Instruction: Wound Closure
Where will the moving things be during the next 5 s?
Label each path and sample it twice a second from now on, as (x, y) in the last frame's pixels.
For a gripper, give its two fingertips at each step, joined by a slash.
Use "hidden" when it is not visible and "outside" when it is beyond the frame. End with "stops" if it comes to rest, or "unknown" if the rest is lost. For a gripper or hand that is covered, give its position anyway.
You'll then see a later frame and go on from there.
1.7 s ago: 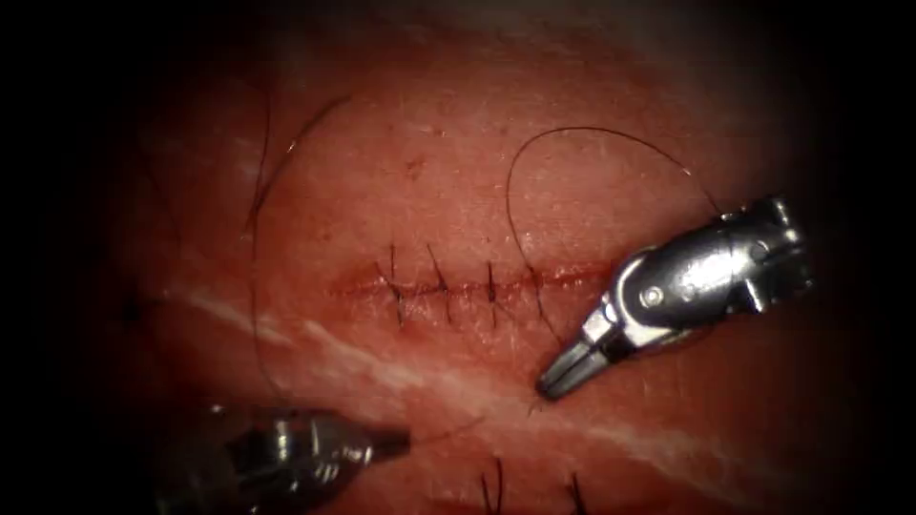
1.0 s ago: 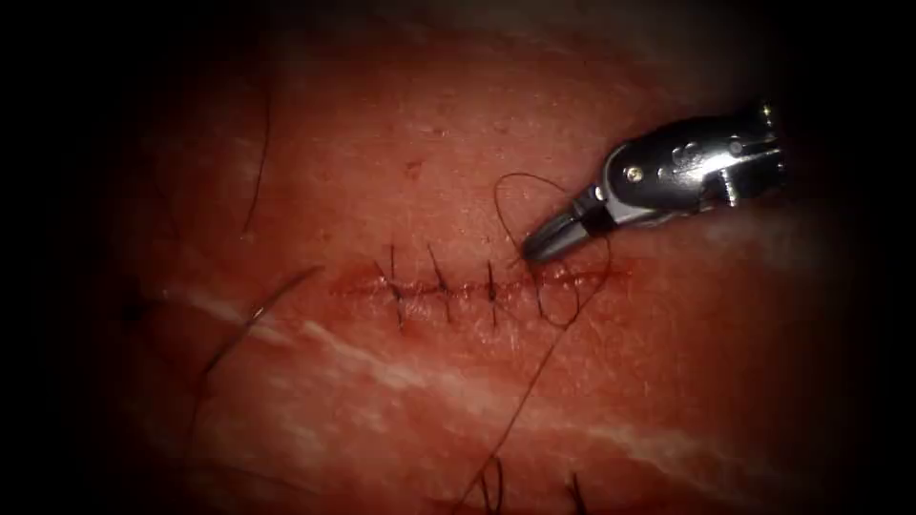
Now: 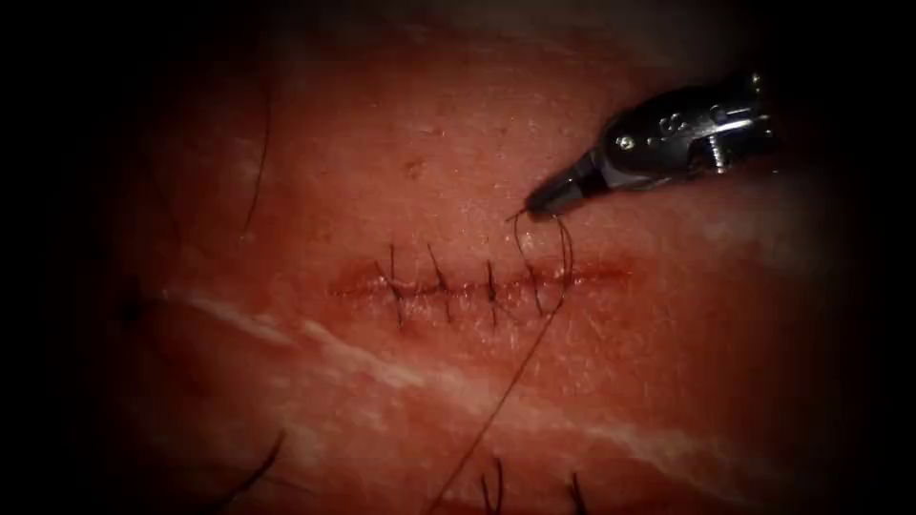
black suture thread: (522, 343) (519, 348) (522, 351) (531, 344) (537, 336) (534, 336) (532, 336) (536, 336) (535, 339) (529, 336) (534, 322)
curved suture needle: (255, 473) (210, 481) (190, 485) hidden hidden hidden hidden hidden hidden hidden hidden
left gripper: outside outside outside outside (463, 440)/(467, 505) (484, 390)/(529, 474) (489, 395)/(567, 483) (519, 436)/(564, 482) (551, 461)/(552, 468) outside outside
right gripper: (527, 205)/(534, 216) (523, 204)/(530, 216) (517, 201)/(523, 215) (511, 202)/(517, 215) (504, 202)/(509, 216) (487, 200)/(493, 214) (480, 201)/(486, 215) (484, 205)/(490, 219) (489, 205)/(494, 218) (494, 184)/(499, 198) (504, 153)/(508, 167)

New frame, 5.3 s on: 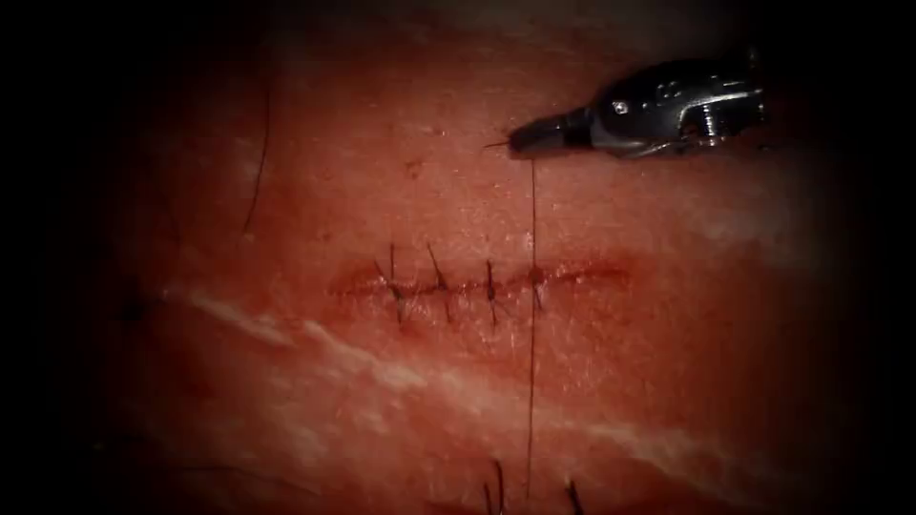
black suture thread: (534, 315) (531, 315) (529, 315) (527, 315) (532, 312) (530, 312) (527, 312) (530, 306) (520, 292) (515, 260) (515, 230)
left gripper: outside outside outside (527, 382)/(528, 391) (544, 376)/(544, 385) (542, 379)/(542, 388) (467, 296)/(522, 449) (426, 370)/(457, 477) (414, 366)/(423, 407) (412, 318)/(412, 331) (432, 261)/(433, 274)
right gripper: (508, 140)/(512, 154) (543, 158)/(545, 201) (578, 176)/(577, 247) (613, 195)/(610, 293) (580, 253)/(588, 356) (548, 320)/(550, 333) (588, 273)/(591, 288) (593, 259)/(596, 272) (604, 262)/(606, 275) (665, 228)/(666, 292) (637, 203)/(638, 250)

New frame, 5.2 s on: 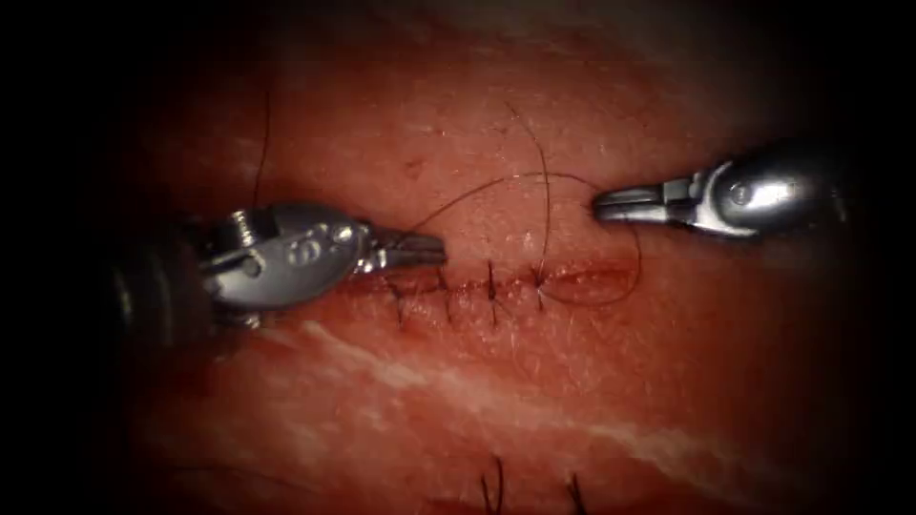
black suture thread: (515, 222) (501, 215) (491, 218) (481, 221) (474, 222) (472, 219) (472, 217) (468, 210) (478, 185) (491, 175) (497, 180)
left gripper: (444, 245)/(445, 257) (522, 222)/(522, 232) (528, 237)/(528, 247) (533, 252)/(534, 262) (530, 252)/(532, 262) (528, 250)/(529, 261) (524, 251)/(526, 261) (492, 232)/(493, 243) (448, 146)/(448, 156) outside outside
right gripper: (594, 202)/(594, 215) (530, 226)/(530, 239) (541, 186)/(528, 213) (552, 145)/(527, 187) (526, 129)/(484, 185) (525, 120)/(478, 177) (521, 121)/(479, 171) (526, 137)/(507, 162) (530, 191)/(523, 202) (529, 248)/(522, 260) (530, 295)/(523, 307)

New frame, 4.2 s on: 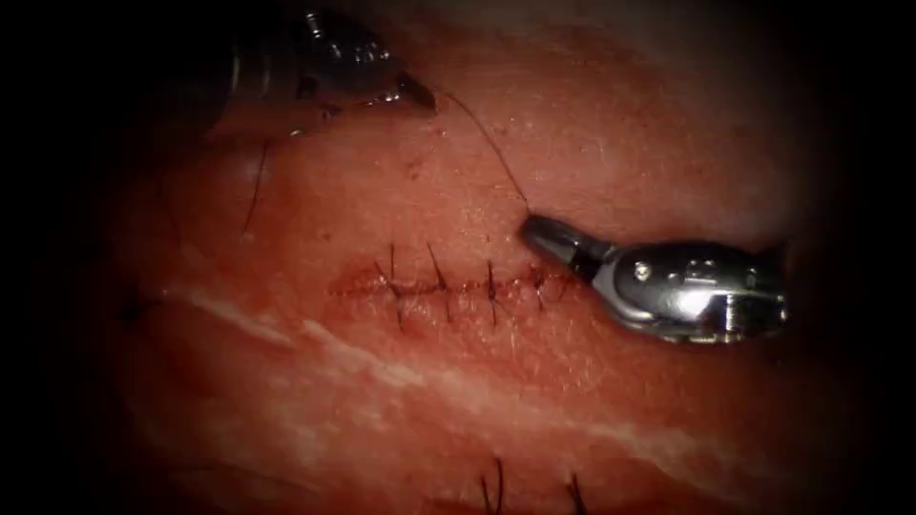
black suture thread: (487, 172) (493, 177) (500, 183) (502, 188) (501, 205) (519, 233) (529, 236) (536, 252) (544, 279) (551, 300) (565, 255)
right gripper: (528, 220)/(521, 232) (529, 267)/(522, 279) (530, 314)/(523, 325) (537, 341)/(530, 353) (569, 318)/(552, 352) (635, 257)/(604, 338) (583, 214)/(553, 291) (515, 211)/(490, 269) (477, 240)/(465, 273) (457, 256)/(454, 272) (577, 233)/(563, 276)

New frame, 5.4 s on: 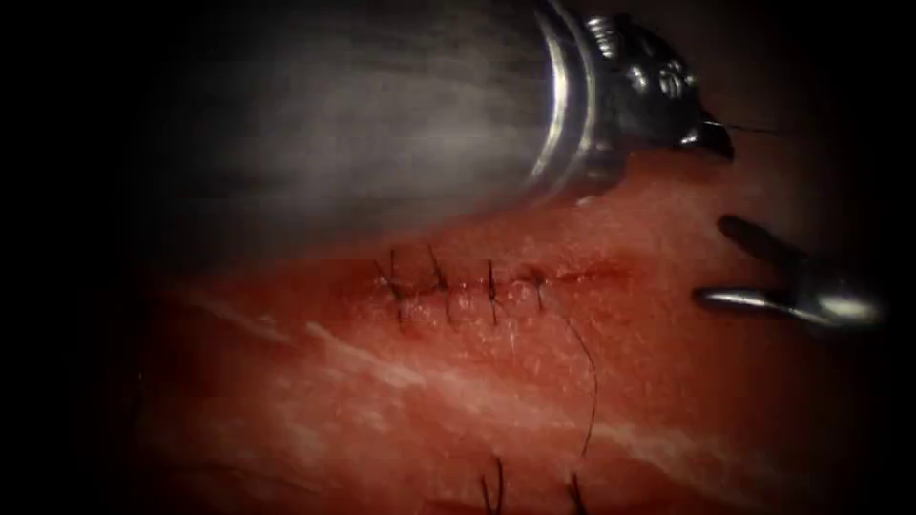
black suture thread: (587, 186) (534, 165) (482, 143) (429, 122) stops
curved suture needle: (142, 398) hidden hidden hidden (143, 355) stops
left gripper: (730, 146)/(730, 156) (687, 213)/(667, 251) (643, 280)/(603, 346) (600, 348)/(540, 441) (617, 413)/(565, 449) (611, 412)/(604, 419) (615, 426)/(610, 432) (604, 415)/(599, 423) (593, 404)/(589, 414) (591, 404)/(586, 414) (587, 411)/(583, 421)
right gripper: (720, 223)/(696, 296) (707, 234)/(681, 308) (694, 245)/(667, 320) (681, 256)/(653, 332) (678, 256)/(650, 332) (674, 256)/(645, 331) (667, 256)/(637, 330) (606, 257)/(583, 337) (546, 259)/(529, 343) (495, 267)/(484, 350) (469, 265)/(462, 348)

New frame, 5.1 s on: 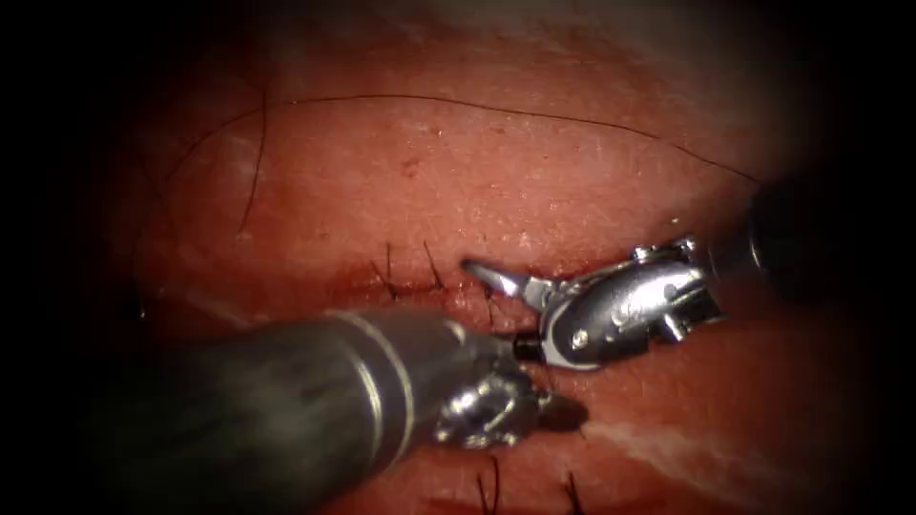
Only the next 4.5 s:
short thread offcut: (261, 160) (261, 160) (261, 160) (261, 160) (261, 160) (261, 160) (246, 165) (224, 176) stops
left gripper: (587, 412)/(582, 422) (504, 433)/(500, 443) (421, 454)/(418, 465) (339, 430)/(325, 492) (273, 392)/(252, 498) (270, 301)/(262, 418) (241, 245)/(240, 369) (196, 268)/(191, 400) (189, 330)/(182, 446) (186, 396)/(184, 436)
right gripper: (464, 265)/(458, 348) (489, 270)/(478, 353) (515, 275)/(498, 358) (516, 281)/(498, 363) (517, 287)/(498, 369) (517, 293)/(499, 374) (515, 297)/(498, 378) (510, 299)/(492, 380) (506, 302)/(486, 384) (503, 306)/(481, 387)

